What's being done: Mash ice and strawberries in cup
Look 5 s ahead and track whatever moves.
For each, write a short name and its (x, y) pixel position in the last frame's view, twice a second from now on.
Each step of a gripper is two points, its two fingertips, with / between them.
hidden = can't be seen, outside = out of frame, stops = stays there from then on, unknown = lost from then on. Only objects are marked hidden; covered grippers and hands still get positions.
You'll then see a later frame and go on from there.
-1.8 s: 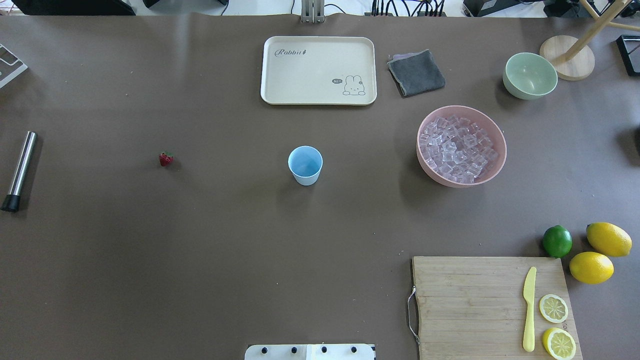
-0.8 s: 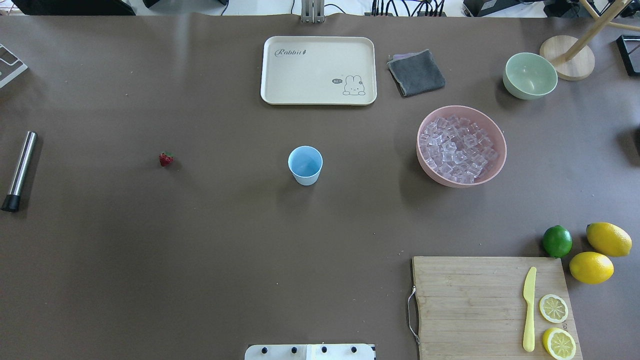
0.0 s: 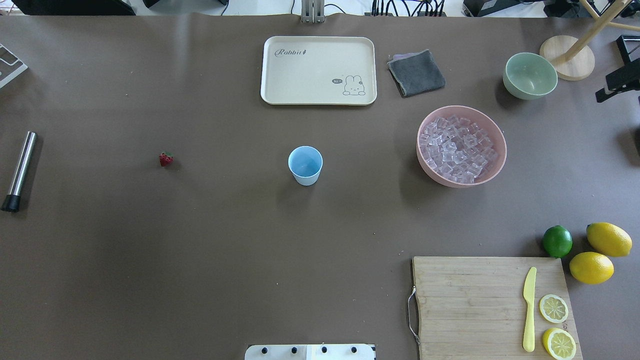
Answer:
robot's right gripper: (601, 100)/outside (502, 116)/(540, 109) (457, 136)/(492, 123) (451, 147)/(484, 131) (459, 158)/(490, 140) (461, 164)/(490, 146) (460, 166)/(486, 150) (454, 161)/(479, 147) (442, 148)/(469, 139) (437, 143)/(464, 141) (438, 147)/(465, 148)

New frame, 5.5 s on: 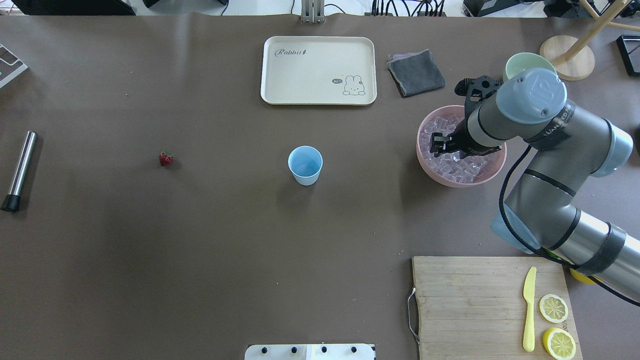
clear ice cube: (446, 156) (446, 156) (446, 156) (446, 156) (446, 156) (441, 151) (414, 155) (362, 167) (331, 167) (320, 161) (313, 158)
robot's right gripper: (437, 152)/(460, 154) (437, 155)/(456, 156) (437, 155)/(455, 156) (438, 154)/(455, 155) (440, 154)/(451, 155) (440, 145)/(450, 146) (408, 151)/(419, 152) (355, 166)/(366, 166) (313, 163)/(324, 162) (310, 155)/(321, 155) (311, 152)/(322, 152)

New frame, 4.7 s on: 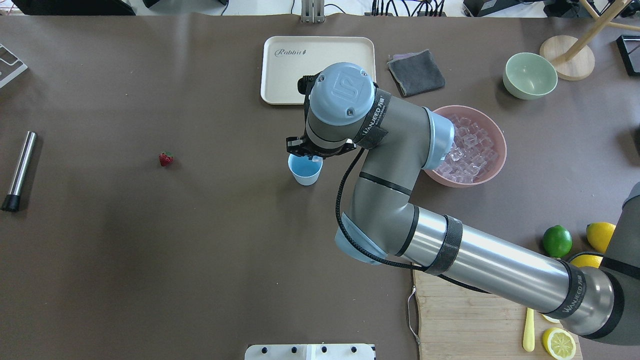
clear ice cube: (315, 158) (311, 159) (308, 160) (306, 168) stops
robot's right gripper: (312, 154)/(323, 154) (310, 152)/(321, 152) (305, 154)/(315, 153) (302, 157)/(315, 156) (290, 153)/(320, 152) (312, 113)/(349, 111) (388, 109)/(422, 102) (447, 131)/(478, 123) (449, 133)/(478, 128) (441, 135)/(472, 131) (435, 151)/(463, 143)

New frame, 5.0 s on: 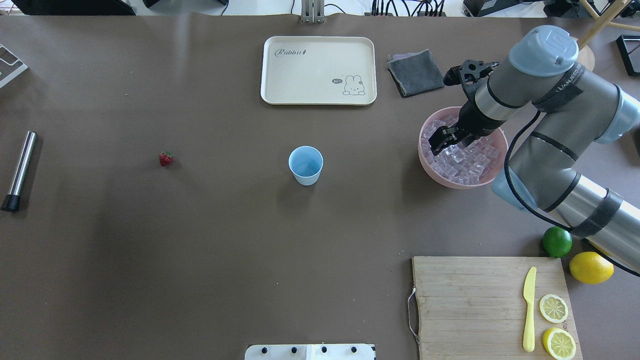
clear ice cube: (450, 150) (450, 150) (450, 150) (450, 150) (450, 150) (450, 150) (450, 150) (450, 150) (450, 150) (446, 148) (426, 138)
robot's right gripper: (435, 151)/(463, 143) (443, 150)/(469, 140) (444, 149)/(470, 140) (442, 151)/(466, 143) (441, 152)/(463, 145) (441, 152)/(461, 145) (441, 152)/(460, 146) (442, 152)/(458, 147) (443, 151)/(455, 148) (443, 149)/(452, 146) (437, 138)/(447, 136)

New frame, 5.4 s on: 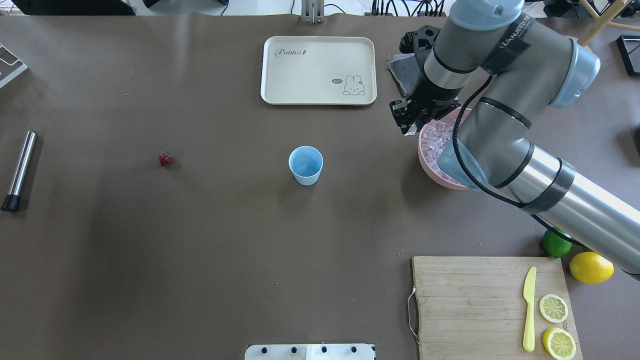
clear ice cube: (411, 130) (356, 144) (329, 155) (311, 159) (308, 158) (305, 164) stops
robot's right gripper: (406, 130)/(417, 128) (346, 145)/(358, 144) (310, 159)/(322, 158) (306, 158)/(318, 157) (304, 155)/(316, 154) (303, 153)/(314, 152) (292, 154)/(321, 153) (305, 137)/(342, 136) (371, 133)/(406, 128) (430, 133)/(465, 130) (453, 139)/(486, 137)

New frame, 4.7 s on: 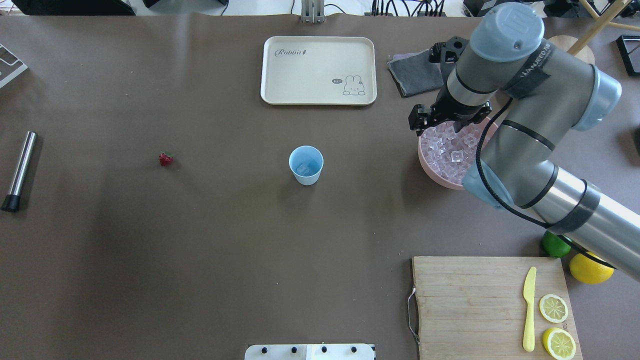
robot's right gripper: (448, 136)/(482, 133) (452, 143)/(483, 141) (449, 153)/(480, 151) (445, 159)/(476, 156) (441, 155)/(469, 152) (442, 152)/(470, 149) (447, 152)/(476, 150) (446, 158)/(474, 155) (448, 158)/(468, 155) stops

